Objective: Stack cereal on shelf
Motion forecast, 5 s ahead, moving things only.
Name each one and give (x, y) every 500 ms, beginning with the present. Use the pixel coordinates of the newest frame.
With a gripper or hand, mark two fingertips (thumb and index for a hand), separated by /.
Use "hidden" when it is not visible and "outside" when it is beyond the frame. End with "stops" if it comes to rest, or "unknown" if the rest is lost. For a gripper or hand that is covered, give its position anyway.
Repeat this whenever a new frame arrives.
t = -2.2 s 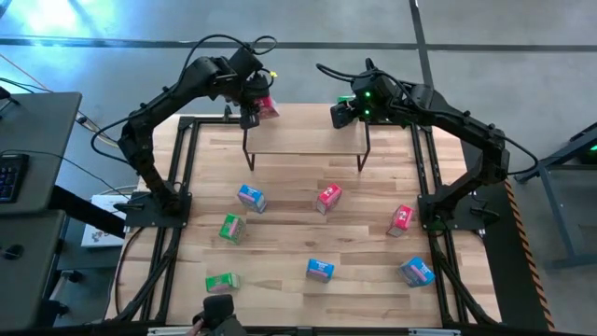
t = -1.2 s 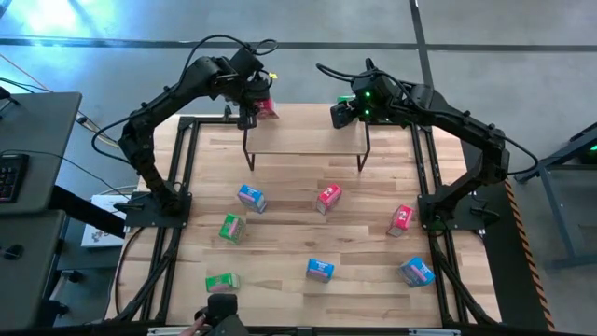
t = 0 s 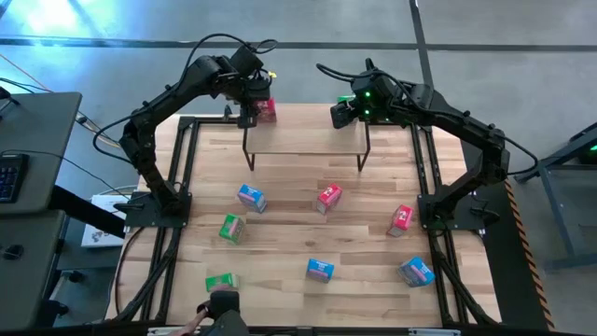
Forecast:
hand on the left: (205, 329)/(206, 311) (203, 329)/(203, 308) (197, 330)/(194, 311) outside outside outside outside outside outside outside outside
robot's left gripper: (258, 99)/(259, 112) (257, 96)/(258, 109) (253, 89)/(255, 103) (254, 90)/(258, 104) (250, 96)/(255, 111) (249, 116)/(251, 131) (248, 126)/(249, 143) stops
robot's right gripper: (335, 109)/(348, 104) (335, 109)/(348, 104) (335, 109)/(348, 104) (335, 109)/(348, 104) (335, 109)/(348, 104) (332, 108)/(345, 104) (319, 124)/(329, 119) (313, 157)/(320, 149) (316, 200)/(319, 188) (322, 235)/(324, 218) (315, 260)/(317, 242)

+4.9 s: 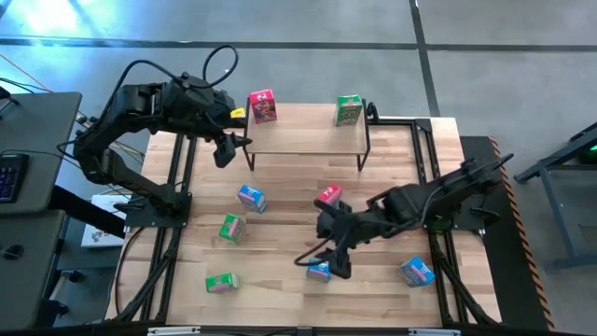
blue cereal box: (320, 271) (320, 271) (320, 271) (320, 271) hidden hidden hidden hidden (290, 198) (293, 153) (303, 124)
robot's left gripper: (247, 127)/(251, 141) (247, 127)/(251, 141) (247, 127)/(251, 141) (247, 127)/(252, 141) (247, 127)/(252, 141) (247, 127)/(252, 141) (247, 124)/(251, 139) (242, 109)/(247, 123) (235, 97)/(242, 110) stops
robot's right gripper: (316, 256)/(318, 238) (315, 264)/(318, 247) (325, 268)/(327, 250) (323, 272)/(325, 255) (323, 279)/(324, 262) (323, 278)/(324, 264) (319, 271)/(321, 260) (308, 243)/(310, 232) (292, 201)/(295, 190) (298, 155)/(300, 144) (310, 126)/(310, 115)

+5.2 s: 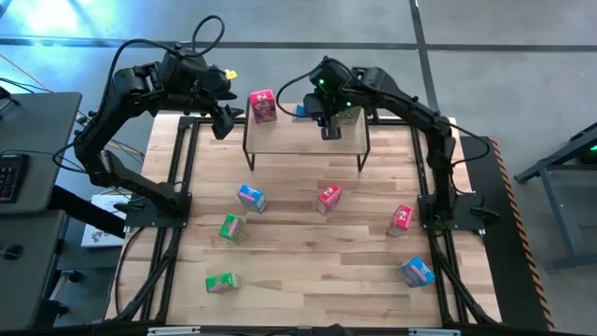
robot's right gripper: (314, 119)/(312, 107) (318, 107)/(318, 96) (318, 113)/(317, 102) (316, 115)/(316, 104) (316, 116)/(316, 106) (315, 117)/(314, 107) (313, 115)/(313, 103) (312, 112)/(313, 98) (317, 104)/(319, 89) (326, 98)/(331, 83) (338, 111)/(346, 95)

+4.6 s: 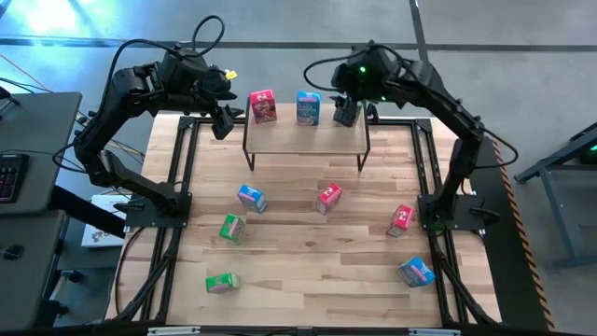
robot's left gripper: (236, 98)/(242, 111) (237, 98)/(244, 111) (239, 102)/(245, 116) (241, 105)/(246, 119) (240, 105)/(246, 119) (228, 127)/(234, 138) (231, 151)/(238, 159) (229, 171)/(237, 177) (227, 180)/(237, 186) (222, 197)/(234, 203) (216, 206)/(228, 212)
robot's right gripper: (331, 98)/(338, 83) (339, 116)/(348, 100) (337, 156)/(347, 146) (337, 186)/(349, 178) (345, 224)/(360, 217) (348, 227)/(362, 218) (349, 226)/(359, 213) (350, 226)/(358, 211) stops

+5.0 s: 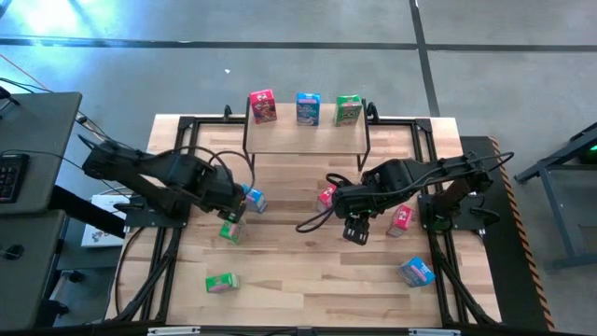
green cereal box: (232, 229) (232, 229) (232, 229) (232, 229) (232, 229) (235, 233) (246, 235) (264, 222) (273, 209) (273, 199) (279, 183)
robot's left gripper: (215, 205)/(228, 211) (219, 216)/(232, 222) (222, 221)/(234, 226) (223, 223)/(235, 227) (221, 225)/(233, 230) (227, 231)/(234, 234) (240, 231)/(245, 236) (256, 216)/(259, 222) (261, 202)/(262, 210) (264, 191)/(263, 200) (272, 176)/(271, 185)
robot's right gripper: (350, 224)/(356, 208) (350, 224)/(355, 208) (350, 224)/(355, 208) (349, 224)/(355, 208) (349, 223)/(354, 207) (348, 224)/(353, 207) (348, 224)/(353, 208) (340, 227)/(344, 211) (324, 222)/(328, 205) (302, 207)/(305, 189) (291, 191)/(294, 173)

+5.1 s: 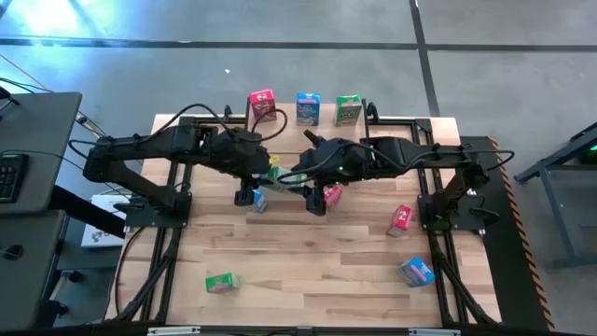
green cereal box: (280, 179) (284, 175) (285, 172) (285, 172) (285, 172) (286, 172) (289, 171) (310, 157) (342, 120) (359, 120) (372, 119)
robot's left gripper: (273, 173)/(272, 183) (279, 170)/(278, 180) (283, 169)/(282, 178) (283, 168)/(282, 178) (283, 169)/(283, 178) (284, 165)/(283, 181) (283, 162)/(282, 179) (281, 150)/(282, 167) (281, 146)/(283, 163) (282, 141)/(284, 158) (283, 135)/(286, 151)
robot's right gripper: (290, 189)/(292, 171) (287, 180)/(290, 162) (287, 176)/(291, 160) (287, 176)/(290, 164) (287, 176)/(290, 164) (287, 174)/(290, 163) (291, 173)/(294, 162) (309, 159)/(313, 147) (341, 124)/(346, 111) (376, 109)/(381, 97) (370, 120)/(375, 111)

